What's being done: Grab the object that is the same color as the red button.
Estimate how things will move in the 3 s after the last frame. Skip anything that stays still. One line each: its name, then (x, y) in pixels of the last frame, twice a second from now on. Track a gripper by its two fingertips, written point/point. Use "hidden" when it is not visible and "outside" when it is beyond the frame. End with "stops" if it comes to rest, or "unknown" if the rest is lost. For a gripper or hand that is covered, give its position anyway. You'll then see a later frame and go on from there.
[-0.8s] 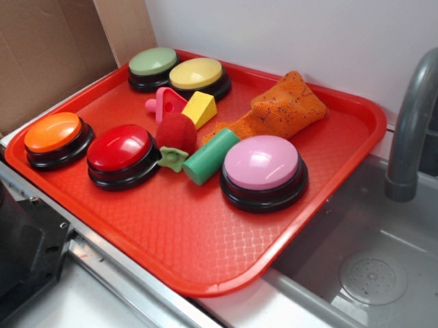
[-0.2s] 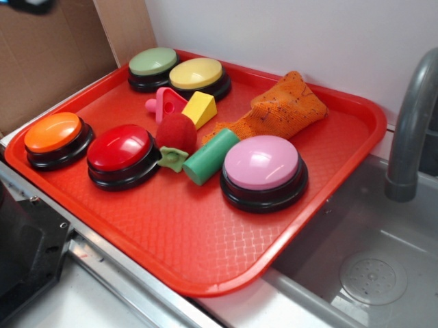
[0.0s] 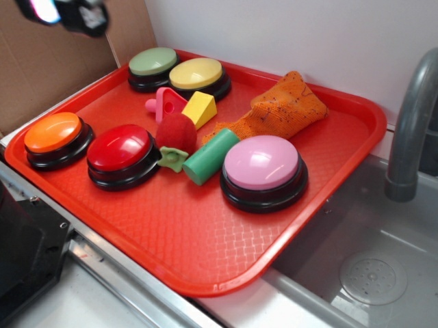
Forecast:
red plush strawberry: (176, 141) (176, 141) (176, 141) (175, 142) (174, 143) (162, 112) (149, 81)
robot's right gripper: (57, 23)/(96, 30) (122, 66)/(165, 75) (151, 101)/(195, 112) (158, 118)/(200, 131) (165, 129)/(197, 138) (162, 110)/(188, 118) (130, 41)/(155, 49)

